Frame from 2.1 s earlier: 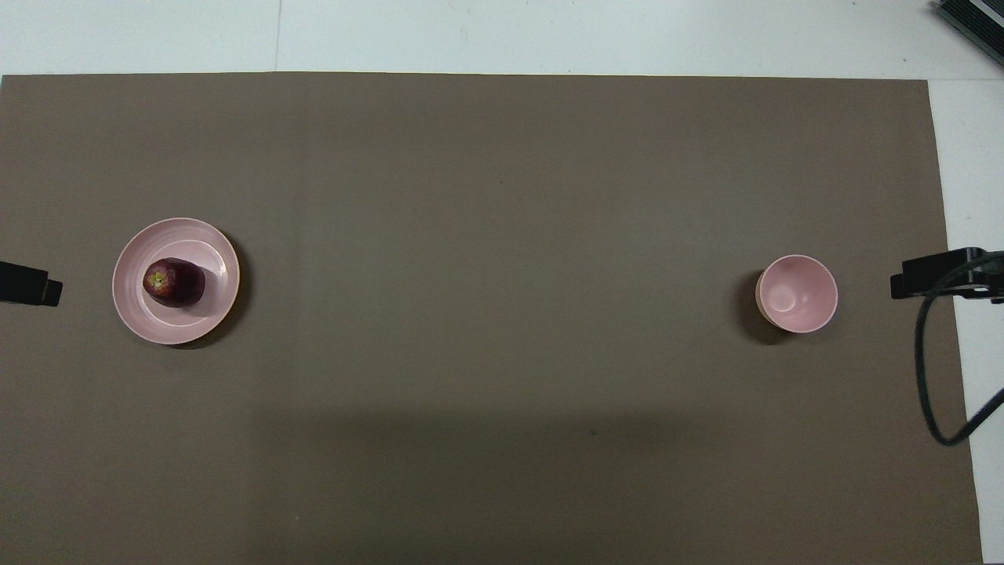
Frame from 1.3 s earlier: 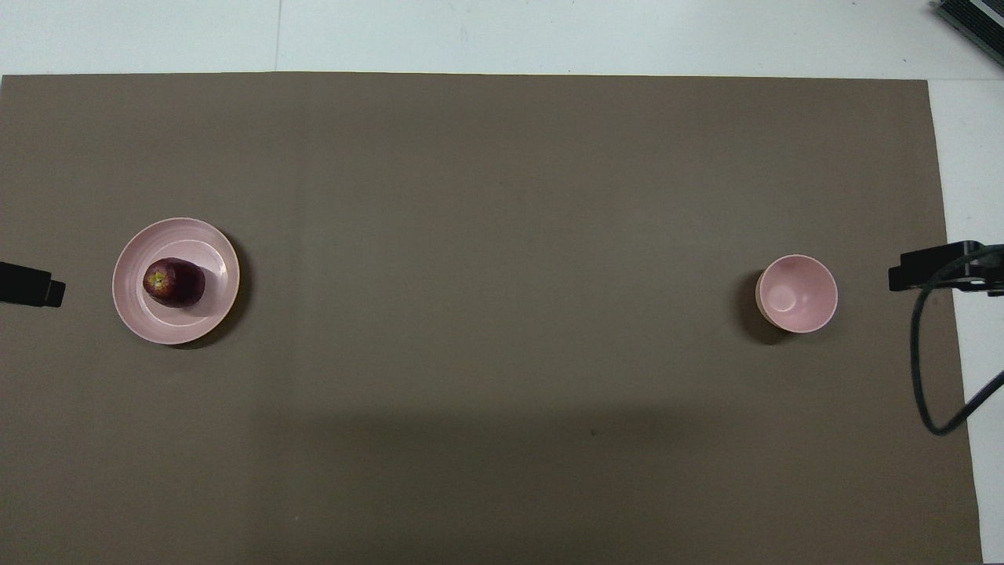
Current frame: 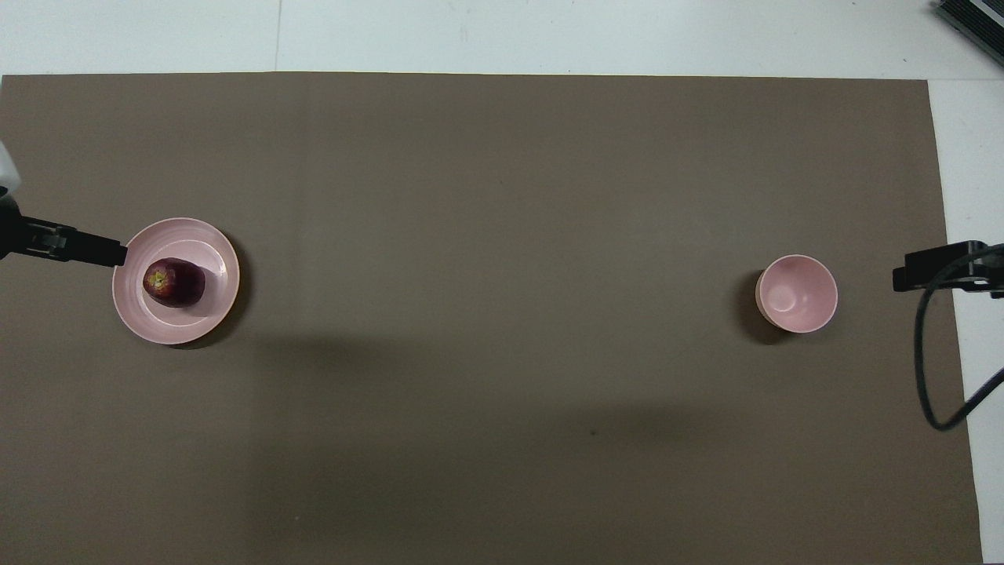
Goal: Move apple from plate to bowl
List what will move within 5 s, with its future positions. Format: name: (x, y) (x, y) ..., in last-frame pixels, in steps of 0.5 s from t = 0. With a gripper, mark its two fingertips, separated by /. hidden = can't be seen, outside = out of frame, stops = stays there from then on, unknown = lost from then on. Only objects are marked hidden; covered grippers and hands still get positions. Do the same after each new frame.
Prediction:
dark red apple: (174, 282) (174, 282) (174, 282) (174, 282) (165, 278) (224, 266) (324, 257) (395, 250) (452, 259) (480, 259) (506, 257)
robot's left gripper: (116, 254)/(40, 240) (136, 260)/(72, 246) (187, 276)/(131, 264) (192, 282)/(149, 274) (181, 278)/(142, 270) (233, 264)/(199, 259) (335, 252)/(308, 253) (404, 241)/(382, 246) (462, 252)/(440, 257) (487, 248)/(463, 252) (517, 251)/(490, 253)
robot's right gripper: (994, 287)/(902, 280) (985, 285)/(895, 279) (906, 268)/(824, 259) (826, 256)/(753, 243) (794, 266)/(726, 240) (723, 277)/(671, 224) (633, 274)/(607, 194) (564, 275)/(548, 199) (521, 278)/(509, 205) (512, 291)/(500, 220) (509, 295)/(497, 222)

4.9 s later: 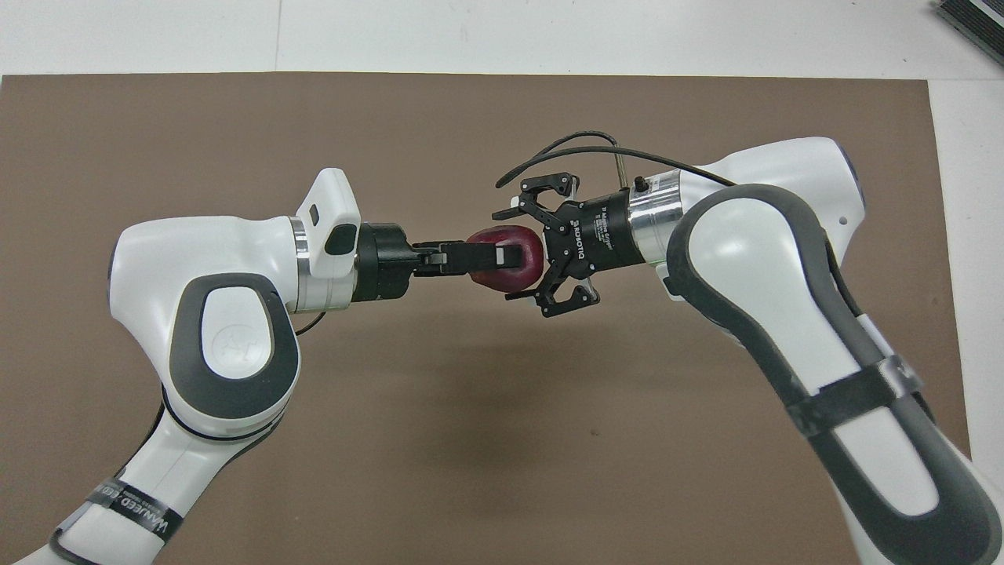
dark red apple: (505, 257) (508, 254) (508, 253) (511, 253) (518, 260) (543, 265) (651, 276) (771, 292) (815, 292) (804, 292) (793, 293)
robot's left gripper: (516, 251)/(490, 253) (519, 246)/(492, 250) (519, 245)/(492, 249) (532, 244)/(492, 252) (530, 249)/(483, 254) (491, 241)/(437, 239) (407, 213)/(347, 201) (308, 207)/(240, 185) (196, 224)/(117, 207) (158, 277)/(68, 256) (111, 277)/(17, 262)
robot's right gripper: (509, 295)/(497, 223) (505, 289)/(494, 229) (504, 287)/(494, 229) (506, 286)/(496, 228) (514, 292)/(501, 235) (544, 294)/(527, 241) (664, 285)/(632, 250) (792, 290)/(746, 277) (834, 287)/(788, 281) (823, 286)/(780, 280) (821, 283)/(776, 276)

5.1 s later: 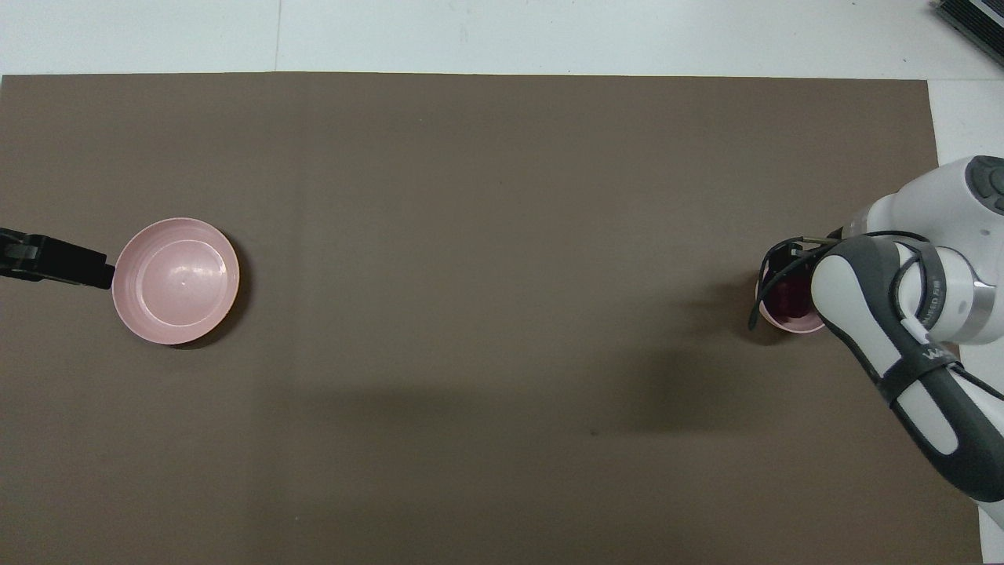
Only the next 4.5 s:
robot's left gripper: (104, 275)/(9, 262) (78, 271)/outside stops
robot's right gripper: (824, 282)/(774, 275) (844, 267)/(784, 259) (902, 245)/(824, 239) outside/(930, 253) outside/(917, 276) (1001, 293)/(907, 283) outside/(911, 291) stops

